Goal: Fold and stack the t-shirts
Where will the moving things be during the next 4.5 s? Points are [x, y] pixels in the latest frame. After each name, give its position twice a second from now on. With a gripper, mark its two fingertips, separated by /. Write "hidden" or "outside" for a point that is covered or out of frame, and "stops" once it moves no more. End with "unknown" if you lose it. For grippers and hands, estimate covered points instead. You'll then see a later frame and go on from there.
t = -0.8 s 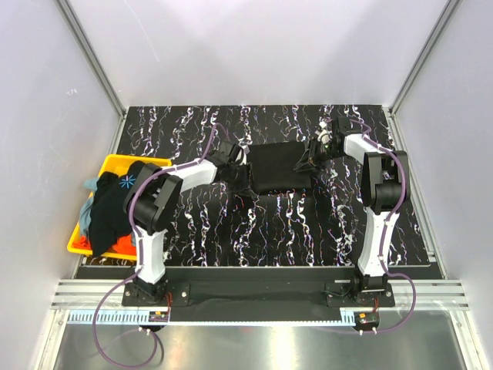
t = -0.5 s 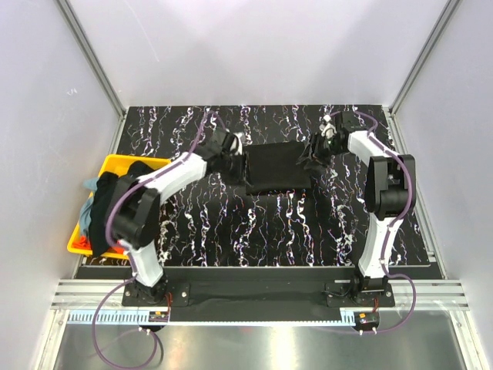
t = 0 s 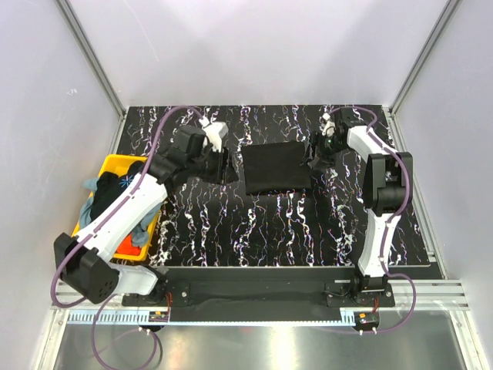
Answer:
folded black t-shirt: [277, 167] [282, 166] [286, 164] [306, 157] [328, 145] [345, 135] [351, 130] stops
left gripper: [236, 180]/[223, 183] [236, 184]/[223, 186] [235, 188]/[223, 189] [235, 191]/[223, 192] [237, 194]/[225, 194] [237, 195]/[226, 194] [238, 196]/[227, 195] [238, 195]/[227, 194] [231, 185]/[218, 190] [222, 173]/[206, 187]
right gripper: [301, 163]/[310, 168] [306, 162]/[312, 166] [310, 161]/[314, 163] [329, 154]/[332, 155] [351, 143]/[353, 144] [366, 136]/[369, 137] [372, 131]/[374, 133] [368, 127]/[377, 129] [347, 117]/[364, 122] [322, 155]/[341, 165]

